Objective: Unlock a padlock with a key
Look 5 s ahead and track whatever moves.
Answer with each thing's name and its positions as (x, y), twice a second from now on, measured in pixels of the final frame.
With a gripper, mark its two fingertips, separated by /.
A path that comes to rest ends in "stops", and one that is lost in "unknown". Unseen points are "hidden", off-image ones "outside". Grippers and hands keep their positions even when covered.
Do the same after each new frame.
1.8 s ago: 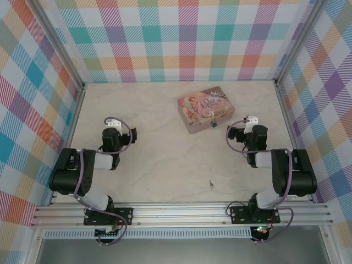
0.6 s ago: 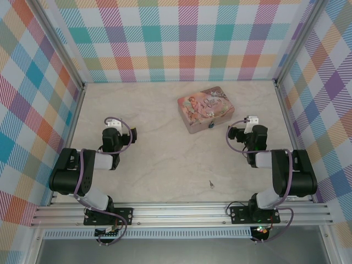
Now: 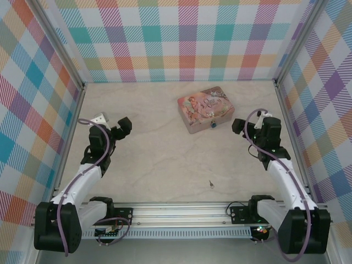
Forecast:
small silver key: (211, 184) (211, 184) (211, 184) hidden hidden hidden hidden (194, 140) (193, 139) (190, 136) (188, 134)
robot's left gripper: (107, 124)/(124, 117) (146, 131)/(162, 127) (149, 128)/(165, 124) (148, 127)/(164, 123) (148, 127)/(164, 123) (146, 124)/(162, 120) (160, 113)/(173, 113) (173, 116)/(181, 116) (178, 120)/(184, 120) (184, 123)/(189, 123) (183, 124)/(188, 123)
robot's right gripper: (238, 121)/(256, 125) (214, 161)/(228, 164) (210, 182)/(219, 184) (210, 183)/(215, 184) (212, 184)/(214, 184) (209, 179)/(209, 179) (200, 145)/(201, 145) (197, 140)/(197, 140) (193, 138)/(193, 137) (191, 134)/(191, 134) (191, 132)/(191, 132)

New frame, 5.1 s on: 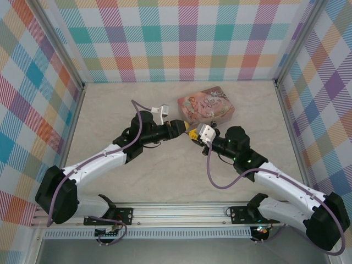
small silver key: (188, 134) (187, 132) (187, 131) (186, 134) (186, 131) (187, 130) (187, 131) (187, 131) (188, 131) (201, 133) (212, 137)
robot's left gripper: (182, 124)/(187, 122) (186, 122)/(190, 119) (188, 121)/(190, 119) (187, 124)/(187, 124) (187, 119)/(187, 119) (191, 121)/(191, 121) (191, 122)/(192, 122) (191, 122)/(192, 122) (182, 113)/(189, 118) (161, 109)/(178, 107) (170, 113)/(186, 110)
robot's right gripper: (191, 131)/(191, 131) (191, 130)/(191, 130) (191, 129)/(191, 129) (192, 134)/(197, 128) (198, 137)/(206, 129) (188, 131)/(190, 125) (188, 130)/(189, 126) (187, 131)/(187, 129) (189, 130)/(189, 130) (205, 133)/(205, 133) (214, 138)/(214, 138)

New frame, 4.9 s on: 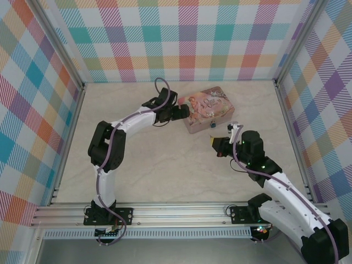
small silver key: (211, 137) (213, 138) (212, 139) (210, 139) (207, 138) (201, 131) (207, 128) (214, 129) (220, 131) (216, 131) (211, 131)
pink illustrated tin box: (206, 109) (206, 109) (191, 115) (176, 121) (164, 125) (164, 125) (165, 126) (170, 129) (174, 131) stops
small blue padlock: (213, 124) (212, 125) (196, 131) (180, 137) (167, 142) (168, 142) (167, 143) (168, 146) (169, 149) stops
robot's left gripper: (169, 113)/(185, 110) (172, 113)/(187, 110) (156, 120)/(169, 116) (132, 131)/(146, 125) (125, 133)/(140, 127) (143, 115)/(157, 112) (177, 111)/(192, 113) (179, 118)/(194, 121) (185, 128)/(200, 132) (180, 124)/(196, 128) (150, 139)/(166, 141)
robot's right gripper: (213, 137)/(213, 137) (216, 139)/(216, 139) (215, 141)/(215, 141) (213, 142)/(213, 142) (211, 140)/(211, 140) (202, 132)/(202, 132) (211, 130)/(211, 130) (220, 134)/(220, 134) (223, 133)/(223, 133) (220, 134)/(221, 134) (214, 133)/(214, 133)

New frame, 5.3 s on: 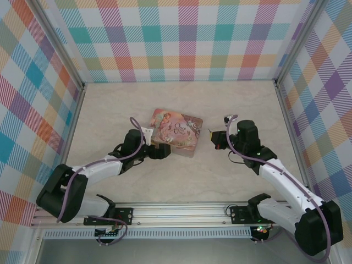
pink illustrated tin box: (175, 132) (178, 130) (179, 130) (179, 129) (181, 129) (182, 127) (182, 124) stops
robot's left gripper: (155, 142)/(170, 144) (162, 141)/(175, 144) (167, 144)/(178, 146) (172, 143)/(181, 145) (176, 143)/(183, 143) (174, 142)/(183, 142) (166, 129)/(176, 129) (165, 137)/(175, 137) (168, 135)/(178, 136) (170, 134)/(180, 134) (169, 133)/(180, 134)

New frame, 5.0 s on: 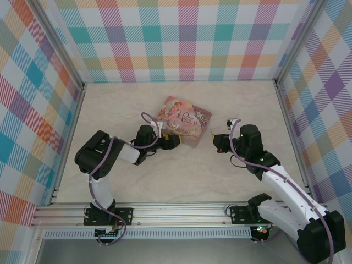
small silver key: (212, 134) (212, 134) (212, 134) (211, 134) (211, 134) (202, 145) (194, 150) (192, 147) (190, 145) stops
robot's left gripper: (169, 133)/(180, 134) (171, 133)/(180, 134) (174, 134)/(180, 134) (174, 133)/(179, 133) (175, 132)/(178, 132) (177, 133)/(179, 132) (180, 135)/(182, 134) (182, 136)/(184, 135) stops
robot's right gripper: (214, 135)/(215, 135) (214, 135)/(215, 135) (214, 135)/(215, 135) (214, 135)/(214, 135) (214, 135)/(214, 135) (204, 147)/(205, 147) (197, 154)/(197, 154) (193, 148)/(193, 148) (193, 143)/(193, 143) stops

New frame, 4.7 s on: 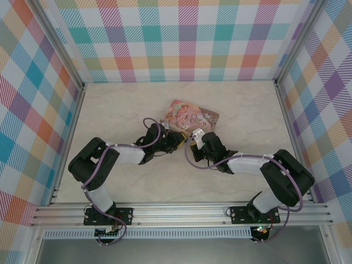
pink illustrated tin box: (189, 124) (189, 124) (189, 123) (185, 121) (184, 121) (185, 122) (185, 122) (184, 121) stops
robot's right gripper: (193, 144)/(193, 144) (193, 144)/(193, 144) (193, 143)/(193, 143) (190, 140)/(190, 140) stops

